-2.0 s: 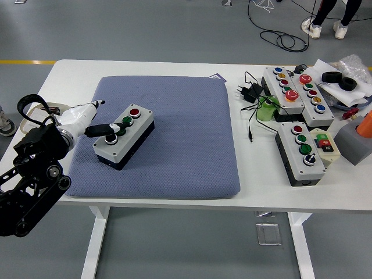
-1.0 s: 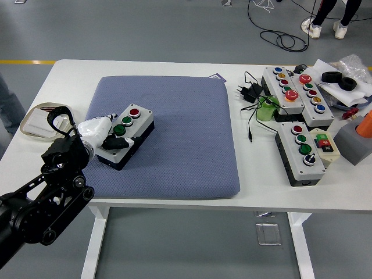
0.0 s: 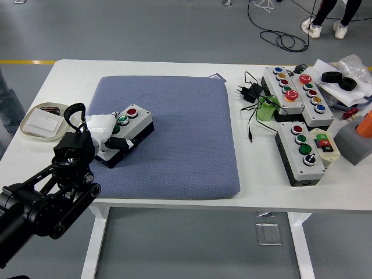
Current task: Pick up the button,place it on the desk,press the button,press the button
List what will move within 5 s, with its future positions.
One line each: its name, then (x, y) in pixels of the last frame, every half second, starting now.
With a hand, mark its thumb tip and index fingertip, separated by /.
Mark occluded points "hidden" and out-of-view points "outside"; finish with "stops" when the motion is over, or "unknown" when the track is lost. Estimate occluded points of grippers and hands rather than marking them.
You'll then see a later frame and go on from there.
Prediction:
grey push-button box: (121, 135) (127, 136) (149, 124) (162, 137) (164, 143) (166, 142) (166, 145) (162, 149) stops
white and black robot hand: (135, 142)/(119, 114) (142, 142)/(127, 114) (159, 135)/(154, 101) (169, 150)/(176, 116) (171, 155)/(178, 122) (173, 156)/(182, 123) (173, 158)/(181, 126) (169, 162)/(177, 130) (167, 162)/(177, 130) (157, 164)/(177, 128) (161, 133)/(179, 86)

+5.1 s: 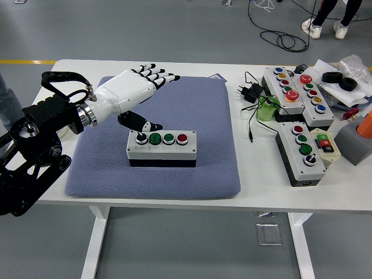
white and black robot hand: (162, 127)/(180, 77) (158, 120)/(176, 90) (153, 135)/(170, 122) (156, 142)/(171, 132) (154, 148)/(169, 137) (156, 148)/(173, 136) (168, 141)/(185, 131) (166, 148)/(181, 138) (163, 146)/(180, 132) (166, 113)/(184, 93) (128, 51)/(119, 31)

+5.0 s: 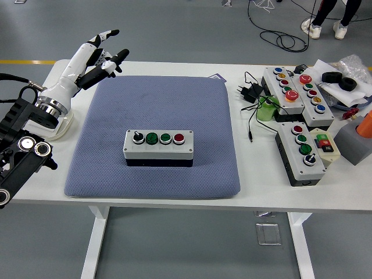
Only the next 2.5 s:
white and black robot hand: (128, 51)/(119, 31) (45, 47)/(56, 50) (41, 69)/(53, 73) (48, 71)/(61, 75) (49, 73)/(63, 76) (59, 75)/(71, 79)

